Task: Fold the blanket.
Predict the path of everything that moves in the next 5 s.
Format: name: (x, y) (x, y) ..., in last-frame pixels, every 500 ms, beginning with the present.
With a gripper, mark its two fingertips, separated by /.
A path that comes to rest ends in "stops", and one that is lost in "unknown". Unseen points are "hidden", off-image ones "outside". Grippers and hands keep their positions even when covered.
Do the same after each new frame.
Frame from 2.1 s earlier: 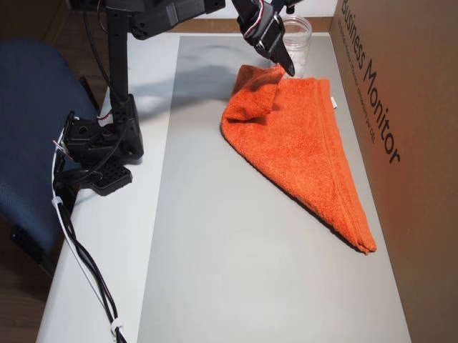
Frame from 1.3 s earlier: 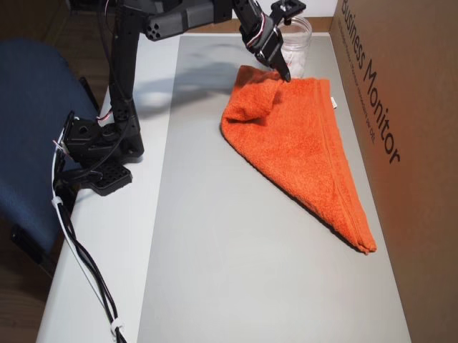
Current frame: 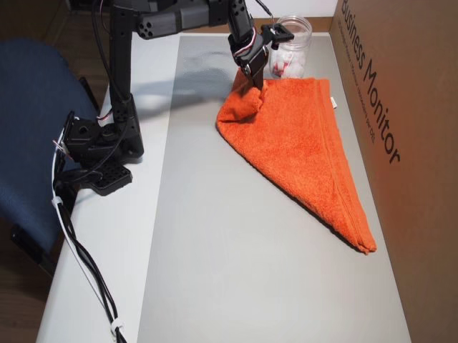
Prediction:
orange towel: (300, 147) (302, 144) (304, 141) (310, 148) (315, 158) (322, 170) (325, 177) (329, 183) (329, 186) stops
black robot gripper: (260, 89)/(260, 84) (272, 60)/(273, 55) (286, 36)/(286, 31) (311, 60)/(310, 54) (336, 88)/(334, 76) (356, 146)/(354, 131) (359, 184)/(358, 169) (362, 222)/(361, 206) (361, 247)/(364, 222) (358, 263)/(368, 224) (364, 246)/(373, 203)

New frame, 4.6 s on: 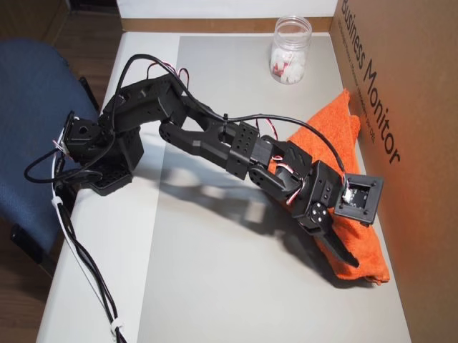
black robot gripper: (357, 266)/(369, 224) (366, 241)/(374, 197) (367, 192)/(371, 168) (358, 143)/(360, 137) (326, 113)/(328, 108) (293, 87)/(295, 82) (272, 81)/(274, 77) (249, 100)/(251, 96) (228, 122)/(231, 117) (210, 139)/(212, 135) (198, 152)/(200, 148)

